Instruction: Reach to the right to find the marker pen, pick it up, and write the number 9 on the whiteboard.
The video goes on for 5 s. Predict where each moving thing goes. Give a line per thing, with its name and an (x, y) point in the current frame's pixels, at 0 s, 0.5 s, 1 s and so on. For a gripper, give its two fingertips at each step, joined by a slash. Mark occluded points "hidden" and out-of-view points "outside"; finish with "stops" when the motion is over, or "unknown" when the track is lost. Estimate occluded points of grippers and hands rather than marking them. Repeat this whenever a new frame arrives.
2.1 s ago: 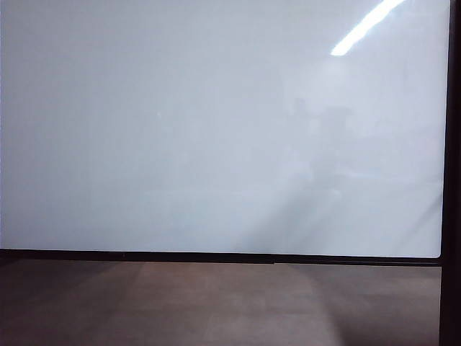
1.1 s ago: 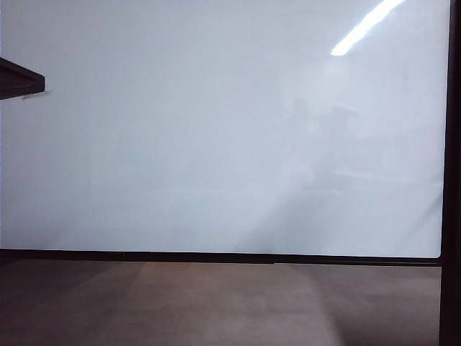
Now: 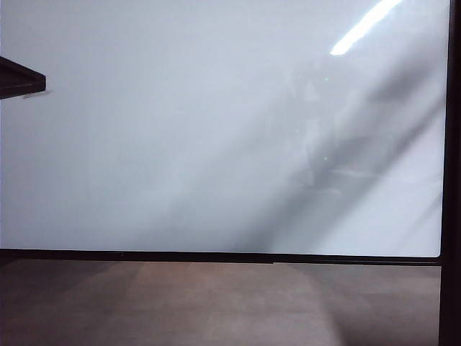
left gripper: (45, 76)/(45, 89) (45, 76)/(45, 89) (45, 76)/(45, 89) (45, 76)/(45, 89) (45, 76)/(45, 89) (45, 76)/(45, 89) (45, 76)/(45, 89) (44, 78)/(44, 90) (19, 90)/(19, 101) outside outside

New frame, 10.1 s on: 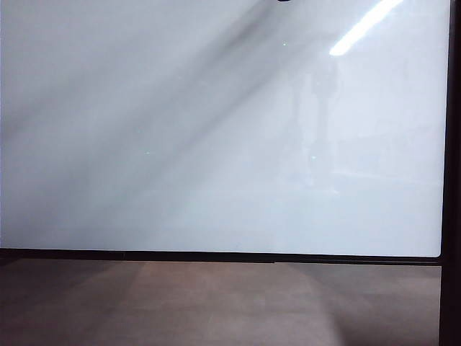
marker pen: hidden hidden hidden hidden hidden (350, 8) (348, 23) (338, 31) (317, 32) (306, 33) (307, 33)
right gripper: outside outside outside outside outside (336, 14)/(348, 18) (334, 30)/(346, 33) (324, 36)/(336, 40) (303, 37)/(314, 41) (292, 38)/(303, 42) (293, 37)/(304, 41)

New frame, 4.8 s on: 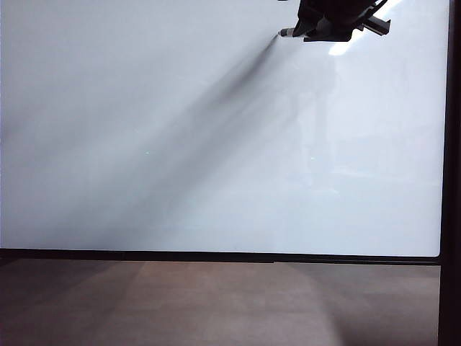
marker pen: (308, 31) (307, 35) (317, 37) (335, 35) (350, 34) hidden hidden hidden hidden hidden hidden
right gripper: (293, 35)/(305, 40) (292, 39)/(304, 44) (302, 42)/(314, 46) (321, 41)/(333, 45) (336, 39)/(348, 43) outside outside outside outside outside outside

